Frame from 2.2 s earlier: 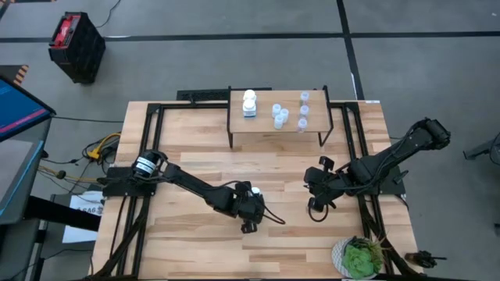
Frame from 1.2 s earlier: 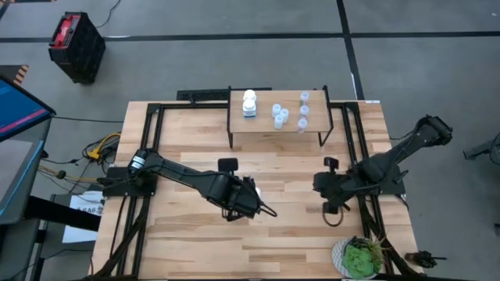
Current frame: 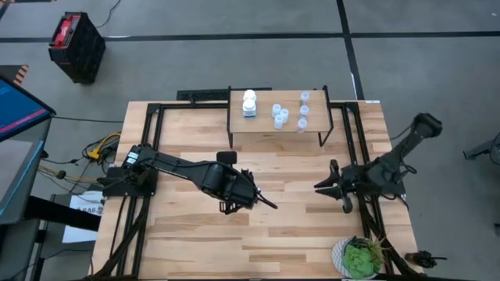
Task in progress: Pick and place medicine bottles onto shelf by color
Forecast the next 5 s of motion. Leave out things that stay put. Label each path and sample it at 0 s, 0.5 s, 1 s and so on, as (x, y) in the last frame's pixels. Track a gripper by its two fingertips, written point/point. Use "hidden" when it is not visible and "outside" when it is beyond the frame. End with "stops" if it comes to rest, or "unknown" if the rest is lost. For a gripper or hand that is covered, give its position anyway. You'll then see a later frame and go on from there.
robot's left gripper: (234, 179)/(234, 179) (234, 179)/(234, 179) (234, 179)/(234, 179) (238, 180)/(238, 180) (238, 177)/(239, 182) (238, 177)/(239, 183) (237, 179)/(239, 188) (233, 172)/(234, 186) (219, 194)/(218, 207) (226, 196)/(226, 209) (244, 186)/(246, 199)
robot's right gripper: (315, 190)/(314, 185) (313, 178)/(312, 172) (308, 173)/(307, 169) (308, 172)/(307, 167) (308, 173)/(307, 169) (312, 169)/(312, 164) stops

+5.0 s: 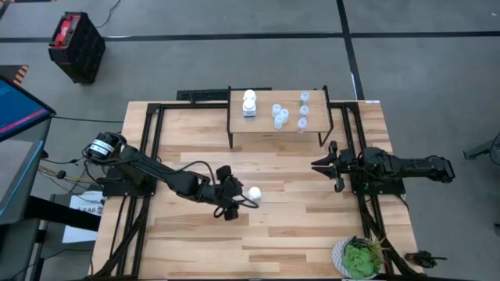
white medicine bottle: (255, 195) (255, 195) (257, 196) (258, 196) (259, 196) (258, 195) (254, 181) (244, 145) (245, 131) (246, 124) (251, 124)
robot's left gripper: (244, 186)/(246, 199) (244, 188)/(247, 201) (250, 189)/(252, 202) (252, 189)/(255, 201) (262, 187)/(266, 199) (261, 189)/(264, 201) (263, 190)/(264, 196) (246, 140)/(248, 147) (250, 126)/(251, 132) (252, 115)/(253, 122) (257, 120)/(257, 127)

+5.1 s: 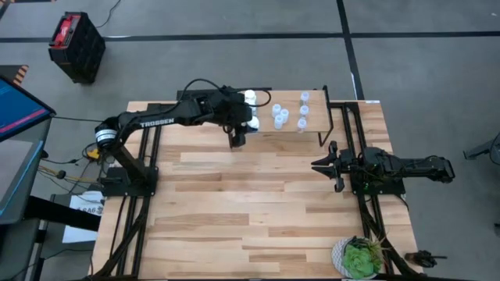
robot's left gripper: (256, 121)/(257, 128) (254, 121)/(255, 128) (254, 117)/(255, 125) (254, 111)/(255, 123) (257, 107)/(259, 119) (267, 109)/(268, 122) (270, 131)/(271, 144) (236, 147)/(235, 158) (209, 161)/(208, 168) (200, 152)/(201, 158) (194, 151)/(195, 157)

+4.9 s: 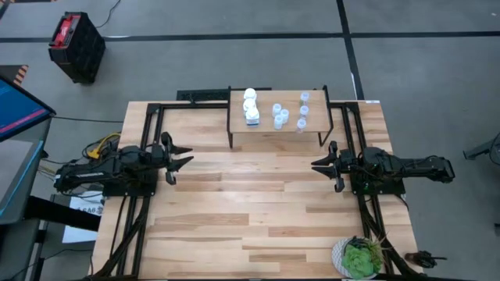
robot's right gripper: (311, 168)/(311, 163) (311, 168)/(311, 163) (311, 168)/(311, 163) (311, 168)/(311, 163) (322, 158)/(321, 153) (309, 145)/(310, 140) (286, 148)/(288, 143) (292, 134)/(295, 130) (297, 128)/(301, 125) (298, 126)/(301, 123) (292, 122)/(295, 117)

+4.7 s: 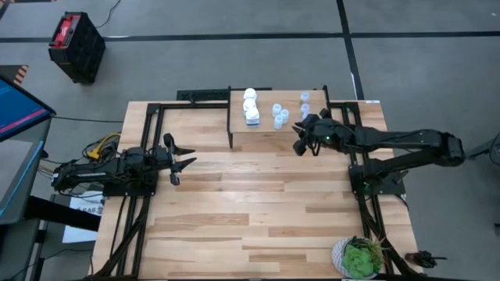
robot's right gripper: (293, 127)/(296, 123) (293, 122)/(296, 118) (288, 124)/(290, 120) (287, 119)/(290, 115) (284, 115)/(287, 111) (285, 115)/(288, 111) (283, 102)/(286, 98) (270, 102)/(273, 98) (263, 112)/(265, 108) (262, 118)/(264, 113) (266, 111)/(268, 107)

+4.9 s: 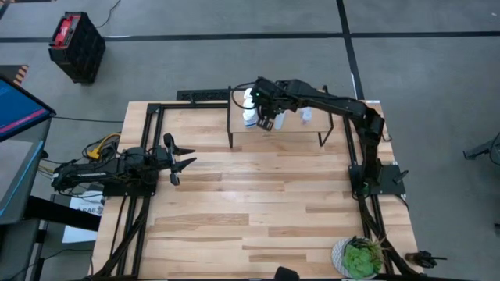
robot's right gripper: (265, 112)/(267, 108) (271, 108)/(274, 104) (271, 104)/(274, 100) (289, 108)/(291, 103) (293, 116)/(294, 111) (289, 117)/(291, 113) (285, 113)/(287, 108) (287, 113)/(289, 108) (267, 118)/(269, 113) (244, 135)/(245, 130) (243, 131)/(244, 126)

